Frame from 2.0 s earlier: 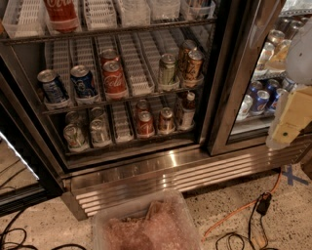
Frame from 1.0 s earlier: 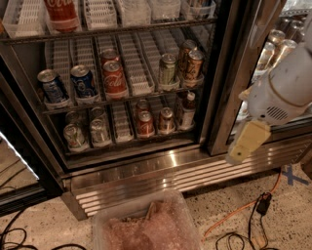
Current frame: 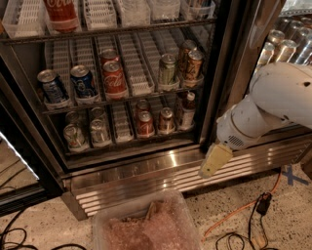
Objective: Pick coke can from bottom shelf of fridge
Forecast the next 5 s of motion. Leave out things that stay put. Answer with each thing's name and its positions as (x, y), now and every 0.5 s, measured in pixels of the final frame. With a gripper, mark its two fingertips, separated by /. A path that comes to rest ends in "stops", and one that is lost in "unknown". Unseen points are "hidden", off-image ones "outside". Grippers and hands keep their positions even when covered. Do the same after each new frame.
robot gripper with yellow fingers: (203, 176)/(218, 121) (194, 183)/(208, 132) (183, 195)/(200, 147) (179, 196)/(197, 157) (177, 193)/(196, 155) (174, 186)/(197, 151) (167, 171)/(194, 145) (159, 161)/(195, 137) (156, 160)/(190, 135) (148, 161)/(182, 135) (141, 163)/(173, 135)

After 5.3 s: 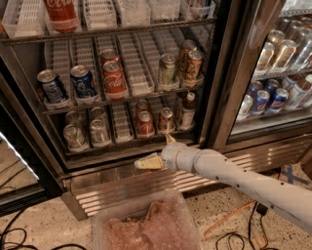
robot gripper with yellow fingers: (136, 164)/(167, 135) (132, 165)/(164, 136) (130, 164)/(161, 136) (127, 158)/(158, 130) (125, 154)/(156, 125) (123, 151)/(155, 123) (122, 148)/(154, 122) (122, 146)/(154, 120) (121, 145)/(155, 120) (126, 139)/(153, 121) (130, 134)/(152, 121)

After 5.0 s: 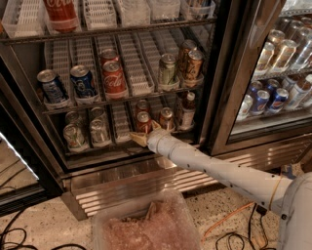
robot gripper with yellow fingers: (130, 134)/(152, 121) (134, 129)/(151, 120) (134, 126)/(152, 119) (133, 128)/(151, 119) (134, 130)/(152, 119) (134, 131)/(151, 120) stops

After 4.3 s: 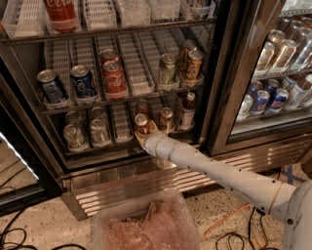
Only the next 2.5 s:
red coke can: (142, 125) (142, 125) (140, 122) (138, 132) (140, 168) (143, 226)
red coke can: (143, 111) (143, 111) (144, 112) (145, 115) (147, 122) (148, 122)
robot gripper with yellow fingers: (135, 132)/(151, 121) (135, 132)/(151, 121) (133, 130)/(148, 118) (130, 128)/(144, 116) (125, 130)/(138, 116) (119, 141)/(145, 113)

